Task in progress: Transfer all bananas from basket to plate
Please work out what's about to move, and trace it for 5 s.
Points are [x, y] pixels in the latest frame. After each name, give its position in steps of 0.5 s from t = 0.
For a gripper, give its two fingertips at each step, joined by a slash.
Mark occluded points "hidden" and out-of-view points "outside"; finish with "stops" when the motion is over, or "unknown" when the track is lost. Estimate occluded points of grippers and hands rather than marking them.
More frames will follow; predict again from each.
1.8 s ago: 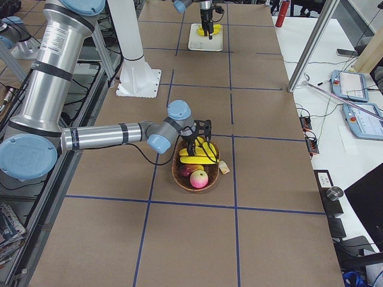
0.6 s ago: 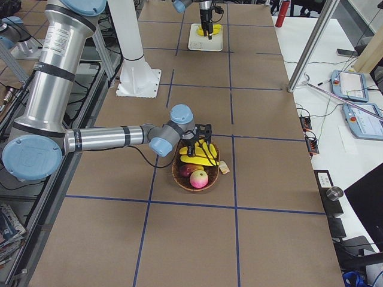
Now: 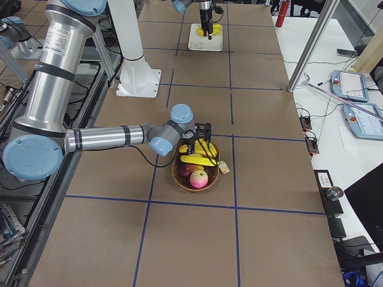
curved yellow banana: [195, 149] [202, 136] [210, 122] [209, 102] [205, 78] [202, 58] [199, 51] [197, 48] stops
robot's left gripper: [206, 37]/[210, 40] [206, 37]/[210, 40] [206, 38]/[210, 41] [205, 41]/[209, 43] [204, 44]/[208, 42] [203, 45]/[206, 42] [202, 47]/[206, 44] [198, 50]/[201, 48] [197, 51]/[200, 49] stops
robot's right gripper: [194, 144]/[193, 152] [194, 139]/[193, 146] [200, 121]/[200, 129] [211, 90]/[212, 97] [205, 65]/[206, 72] [193, 54]/[195, 61] [189, 46]/[191, 52] [189, 45]/[190, 51] [188, 45]/[190, 52] [186, 45]/[188, 53] [185, 41]/[188, 56]

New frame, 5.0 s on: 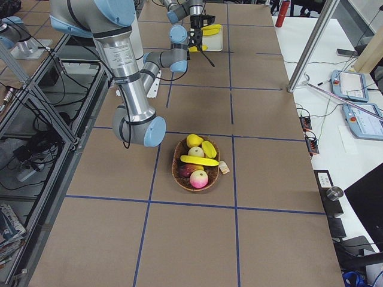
curved yellow banana: [196, 48] [202, 42] [208, 36] stops
robot's left gripper: [198, 52]/[200, 51] [206, 49]/[208, 49] [212, 40]/[213, 42] [212, 37]/[214, 39] [216, 35]/[217, 37] [216, 32]/[218, 39] [216, 30]/[218, 37] [215, 33]/[218, 36] [214, 36]/[218, 38] [209, 42]/[213, 43] [208, 43]/[212, 44]
robot's right gripper: [185, 41]/[188, 56] [188, 42]/[190, 57] [195, 47]/[197, 62] [198, 50]/[199, 65] [198, 49]/[200, 65] [198, 49]/[200, 64] [198, 57]/[200, 72] [198, 87]/[197, 102] [195, 117]/[195, 134] [194, 139]/[192, 157] [195, 148]/[192, 165]

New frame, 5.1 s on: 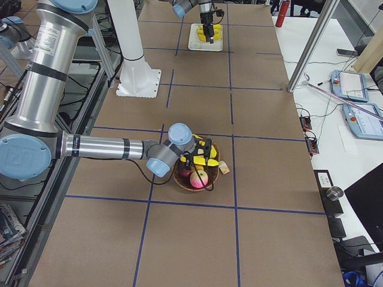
long yellow banana: [199, 160] [199, 161] [200, 160] [200, 158] [212, 139] [221, 113] [223, 81] [212, 69] [201, 58] [201, 54] [201, 52]
robot's left gripper: [208, 43]/[212, 44] [208, 42]/[212, 43] [208, 42]/[212, 43] [208, 42]/[212, 44] [208, 43]/[212, 44] [208, 43]/[212, 44] [207, 43]/[211, 43] [206, 44]/[210, 42] [206, 45]/[210, 44] [205, 50]/[209, 48] [203, 51]/[206, 50]
robot's right gripper: [195, 148]/[192, 165] [193, 150]/[190, 167] [192, 153]/[190, 167] [192, 154]/[191, 161] [199, 141]/[198, 148] [215, 108]/[216, 114] [211, 79]/[213, 84] [197, 66]/[199, 72] [190, 59]/[191, 64] [190, 53]/[191, 59] [190, 53]/[192, 58]

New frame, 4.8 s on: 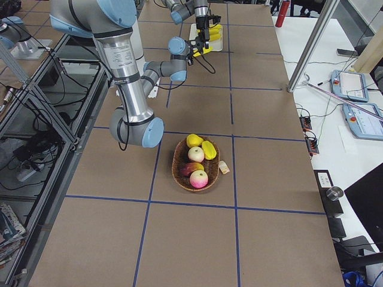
long yellow banana: [201, 52] [201, 52] [202, 51] [201, 52] [202, 52] [203, 51] [205, 47] [207, 43] stops
robot's left gripper: [203, 51]/[207, 50] [202, 52]/[205, 51] [200, 53]/[204, 52] [201, 55]/[202, 55] [201, 55]/[202, 55] [206, 52]/[207, 52] [212, 40]/[214, 42] [210, 37]/[211, 39] [209, 38]/[211, 41] [208, 34]/[213, 41] [215, 24]/[219, 30]
robot's right gripper: [190, 53]/[192, 58] [190, 53]/[192, 58] [191, 53]/[192, 58] [191, 53]/[193, 60] [189, 48]/[193, 62] [188, 45]/[192, 60] [193, 52]/[196, 66] [197, 56]/[199, 70] [197, 57]/[199, 70] [200, 58]/[201, 72] [217, 80]/[220, 93]

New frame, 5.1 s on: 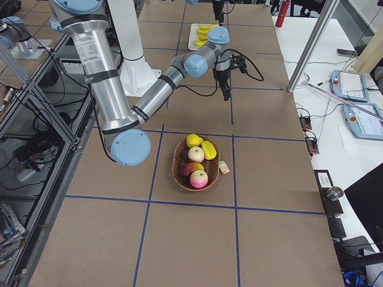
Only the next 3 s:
robot's left gripper: [217, 21]/[220, 27] [220, 6]/[221, 12] outside/[216, 2] outside stops
robot's right gripper: [221, 87]/[226, 100] [233, 133]/[241, 151] [219, 164]/[225, 184] [214, 172]/[219, 193] [208, 181]/[211, 203] [205, 193]/[206, 216] [205, 194]/[205, 217]

